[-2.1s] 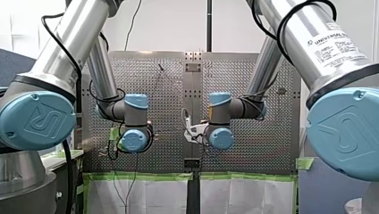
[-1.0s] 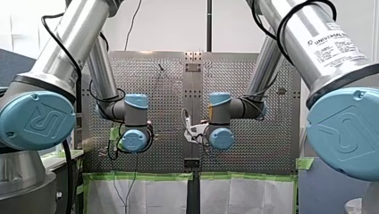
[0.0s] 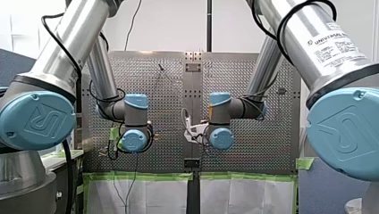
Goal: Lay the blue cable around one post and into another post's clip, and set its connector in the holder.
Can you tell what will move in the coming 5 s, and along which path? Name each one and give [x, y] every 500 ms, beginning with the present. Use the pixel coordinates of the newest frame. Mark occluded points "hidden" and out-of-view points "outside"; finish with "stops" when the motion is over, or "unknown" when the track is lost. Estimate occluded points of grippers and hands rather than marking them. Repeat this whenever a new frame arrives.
blue cable: [142, 148] [142, 148] [142, 148] [142, 148] [142, 148] [142, 148] [142, 148] [141, 151] [140, 158] [140, 161] [150, 155]
robot's left gripper: [149, 130] [149, 130] [149, 130] [149, 130] [149, 130] [149, 130] [149, 130] [149, 130] [147, 144] [150, 147] [163, 134]
robot's right gripper: [205, 127] [205, 127] [205, 127] [205, 127] [205, 127] [205, 127] [205, 126] [205, 126] [198, 136] [198, 147] [200, 133]

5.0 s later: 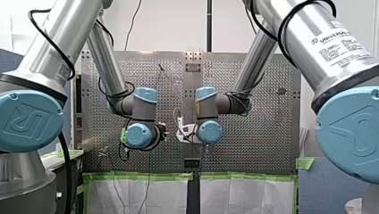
blue cable: [150, 155] [150, 147] [149, 138] [147, 131] [140, 125] [137, 121] [135, 117] stops
robot's left gripper: [163, 134] [165, 114] [162, 96] [155, 84] [149, 71] [142, 69] [141, 59] [140, 54] [141, 52] [140, 53] [139, 58]
robot's right gripper: [200, 133] [203, 113] [205, 90] [203, 79] [199, 73] [196, 60] [195, 55] [196, 48] [196, 44] [197, 41] [199, 44]

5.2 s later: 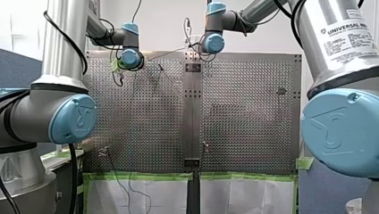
blue cable: [132, 118] [135, 121] [139, 124] [143, 126] [146, 127] [149, 127] [156, 125] [161, 122] stops
robot's left gripper: [140, 62] [138, 69] [140, 72] [142, 72] stops
robot's right gripper: [200, 46] [205, 55] [212, 69] [224, 88] [234, 97] [245, 122] [251, 150] [261, 170] [268, 177] [263, 175] [267, 193]

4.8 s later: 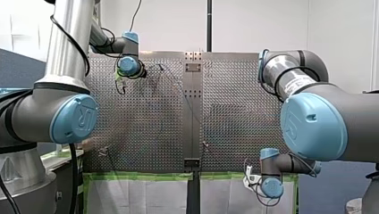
robot's left gripper: [144, 73] [144, 73] [144, 73] [144, 73] [144, 73] [144, 73] [144, 73] [147, 74] [151, 77] [147, 71] [147, 73]
robot's right gripper: [265, 185] [270, 196] [273, 182] [274, 167] [262, 166] [247, 165] [251, 153] [257, 149] [260, 150] stops

